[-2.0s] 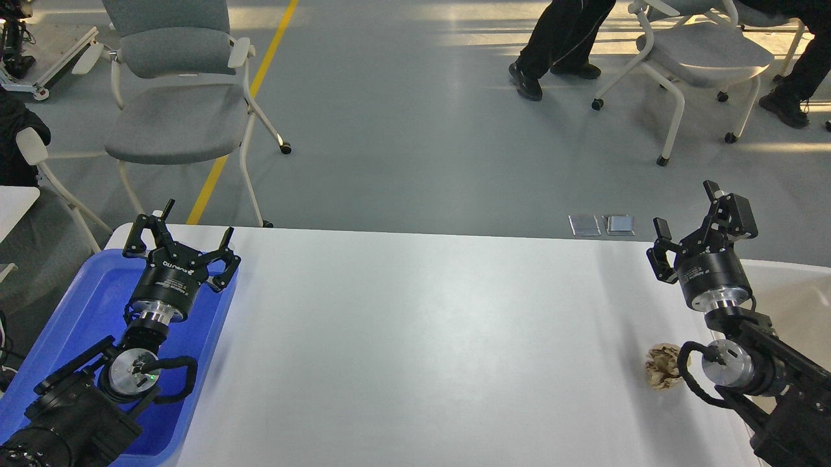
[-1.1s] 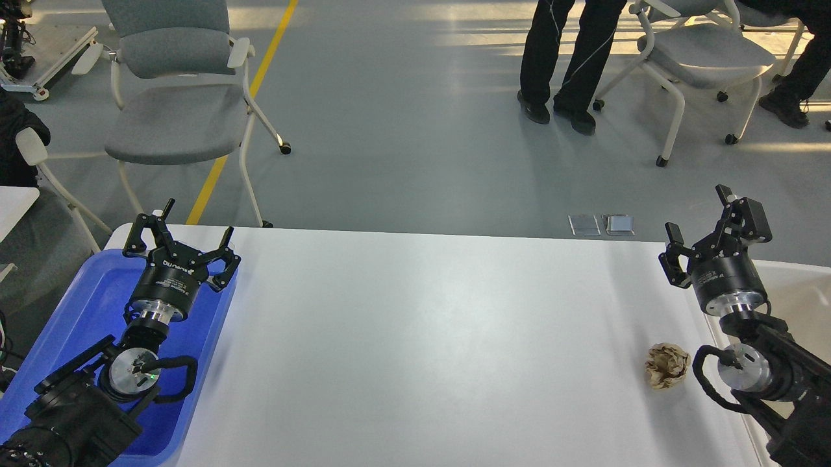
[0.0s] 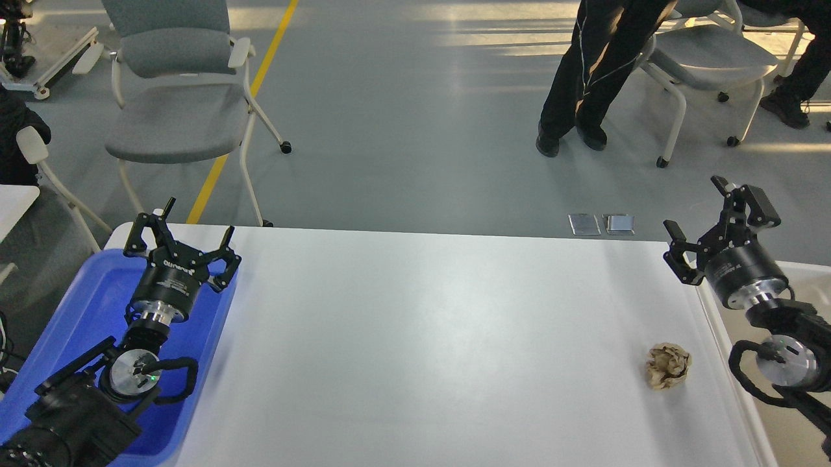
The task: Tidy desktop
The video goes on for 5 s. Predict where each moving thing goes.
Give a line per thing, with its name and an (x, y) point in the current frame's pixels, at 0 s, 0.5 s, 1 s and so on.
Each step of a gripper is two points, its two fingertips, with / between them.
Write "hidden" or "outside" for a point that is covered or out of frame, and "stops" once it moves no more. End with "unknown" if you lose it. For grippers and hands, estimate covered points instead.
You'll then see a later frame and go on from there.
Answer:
crumpled brown paper ball: (667, 366) (667, 366) (667, 366) (667, 366) (667, 366) (667, 366) (667, 364) (666, 355) (667, 331) (713, 265) (755, 214)
robot's right gripper: (726, 170)/(682, 211) (663, 183)/(659, 225) (638, 250)/(673, 270) (648, 325)/(692, 325) (646, 337)/(692, 336) (635, 347)/(680, 345) (651, 350)/(654, 350) (650, 353)/(650, 353) (653, 321)/(653, 321) (695, 255)/(695, 255) (736, 201)/(736, 201)

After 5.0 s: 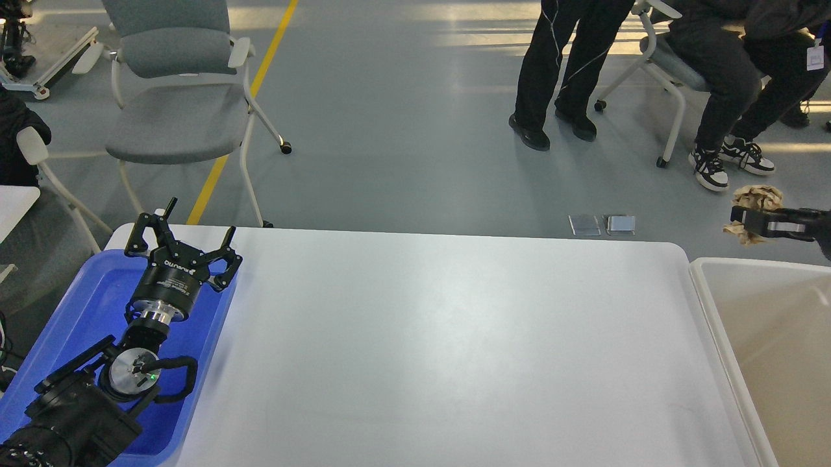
crumpled brown paper ball: (754, 214) hidden hidden hidden (826, 358) (826, 358) (819, 364) hidden hidden hidden hidden
robot's right gripper: (735, 202)/(735, 202) (786, 206)/(786, 206) outside outside outside outside outside outside (827, 306)/outside (804, 256)/(799, 304) (756, 185)/(718, 230)

